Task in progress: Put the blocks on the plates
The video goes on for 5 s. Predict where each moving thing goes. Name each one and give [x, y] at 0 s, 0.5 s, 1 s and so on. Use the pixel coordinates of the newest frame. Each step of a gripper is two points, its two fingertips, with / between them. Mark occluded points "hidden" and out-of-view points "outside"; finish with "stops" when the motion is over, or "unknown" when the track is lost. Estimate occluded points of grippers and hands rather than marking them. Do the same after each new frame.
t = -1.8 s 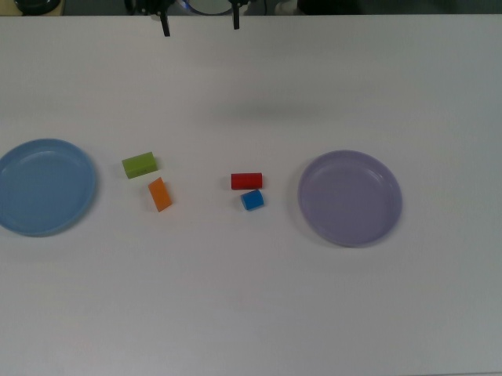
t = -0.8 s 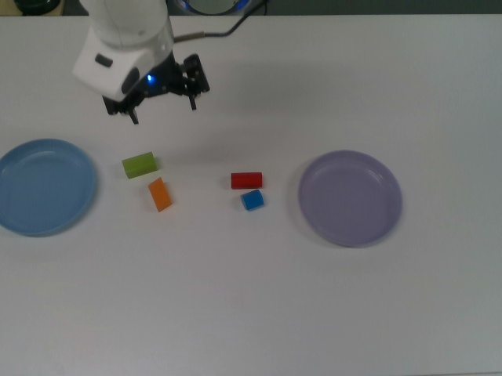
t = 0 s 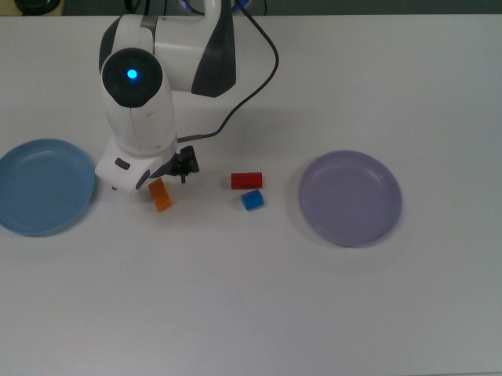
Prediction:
orange block: [160, 194] [156, 196] [126, 195] [80, 186] [62, 185] [66, 187] stops
gripper: [135, 189]/[181, 179] [140, 192]/[167, 187] [133, 194]/[150, 191] [68, 178]/[86, 177] [48, 175]/[66, 175] [45, 177]/[86, 177] [105, 164]/[152, 158] [121, 161]/[165, 152] [119, 163]/[163, 154] [116, 164]/[160, 155] [114, 167]/[159, 158]

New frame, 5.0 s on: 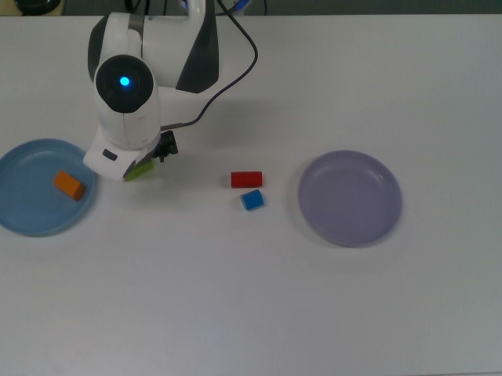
green block: [136, 167] [135, 166] [119, 165] [53, 167] [35, 188] [32, 201] [31, 205] stops
blue cube: [253, 200] [253, 200] [253, 200] [253, 200] [253, 200] [253, 200] [253, 200] [253, 200] [253, 200] [253, 200] [269, 196]
gripper: [114, 168]/[159, 159] [120, 171]/[155, 163] [109, 172]/[143, 166] [26, 165]/[66, 166] [8, 185]/[47, 188] [17, 189]/[69, 196] [148, 192]/[199, 188] [210, 187]/[255, 177] [228, 200]/[271, 188] [246, 202]/[269, 198] [245, 200]/[264, 197]

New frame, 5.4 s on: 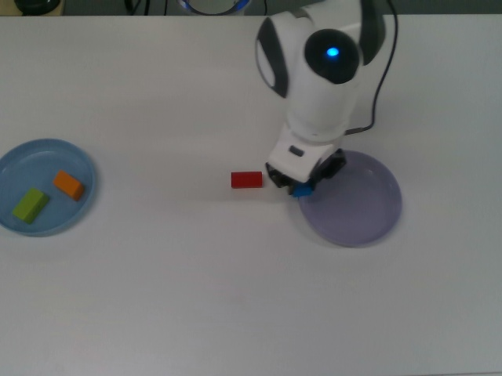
blue cube: [302, 188] [324, 185] [326, 186] [320, 187] stops
red cylinder block: [246, 180] [246, 180] [246, 180] [246, 180] [246, 180] [246, 180] [245, 181] [248, 182] [284, 187] [340, 201] [337, 209]
gripper: [284, 193]/[302, 189] [317, 185]/[335, 182] [312, 185]/[348, 181] [237, 177]/[282, 170] [226, 175]/[267, 163] [224, 181]/[264, 170] [228, 182]/[258, 173] [226, 183]/[257, 175] [263, 184]/[295, 176] [323, 203]/[356, 196] [317, 209]/[354, 201]

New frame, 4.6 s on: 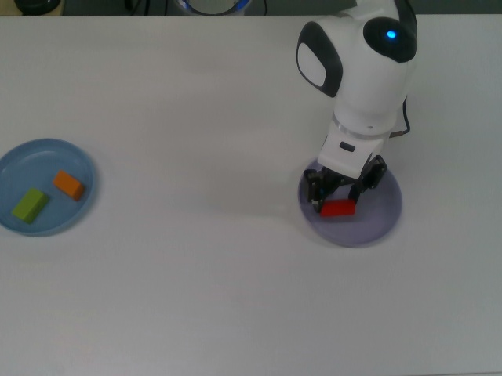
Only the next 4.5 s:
gripper: [320, 208]/[352, 201] [317, 208]/[358, 198] [267, 143]/[316, 145] [205, 67]/[261, 71] [165, 49]/[224, 54] [156, 42]/[215, 48] [155, 42]/[214, 49] [150, 41]/[209, 48] stops

